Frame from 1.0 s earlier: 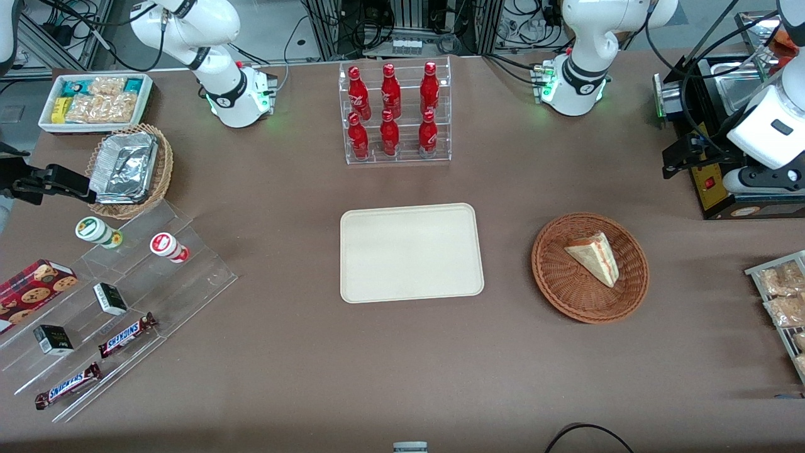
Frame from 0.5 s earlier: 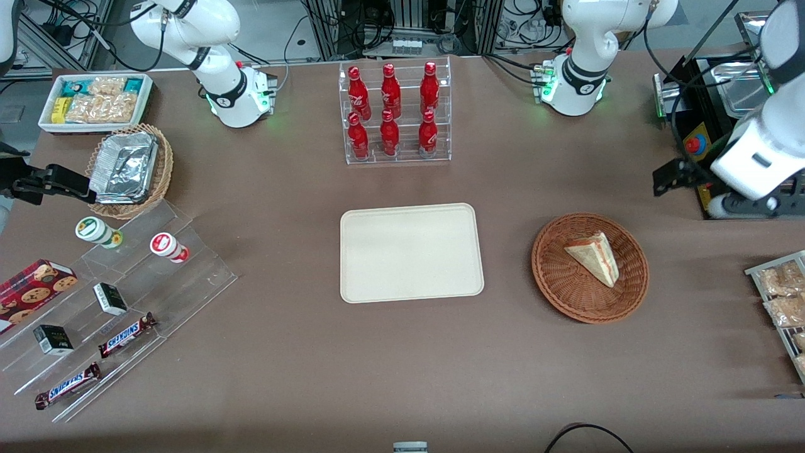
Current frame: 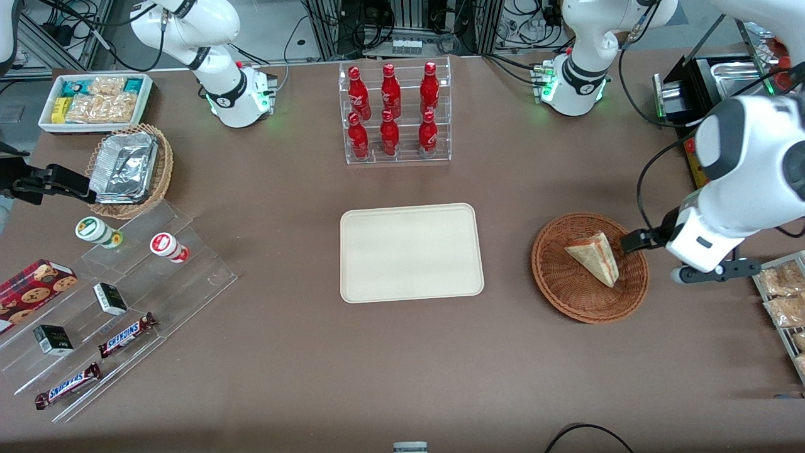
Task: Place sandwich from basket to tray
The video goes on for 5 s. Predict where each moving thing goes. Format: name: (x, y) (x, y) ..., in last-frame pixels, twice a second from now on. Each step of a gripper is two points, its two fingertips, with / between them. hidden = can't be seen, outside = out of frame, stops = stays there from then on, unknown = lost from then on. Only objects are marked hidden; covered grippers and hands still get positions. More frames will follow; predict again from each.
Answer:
triangular sandwich: (595, 257) (595, 257) (595, 257) (595, 257) (597, 260) (588, 251) (494, 244) (435, 252) (414, 254) stops
gripper: (626, 249)/(669, 243) (602, 265)/(633, 248) (591, 258)/(617, 239) (584, 259)/(607, 239) (591, 257)/(599, 249) (586, 243)/(592, 239) (482, 227)/(490, 225) (430, 237)/(437, 236) (412, 243)/(419, 243) (407, 243)/(418, 242) (398, 238)/(432, 235)

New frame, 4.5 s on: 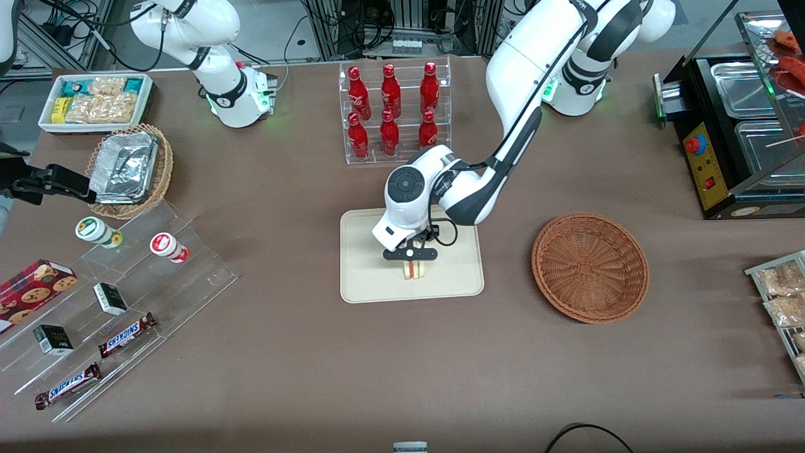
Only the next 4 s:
gripper: (407, 243)/(419, 242) (398, 238)/(432, 235) (432, 226)/(472, 216) (523, 209)/(569, 194) (616, 183)/(668, 175) (677, 168)/(733, 167) (672, 164)/(726, 169) (658, 173)/(713, 180) (680, 170)/(735, 173)

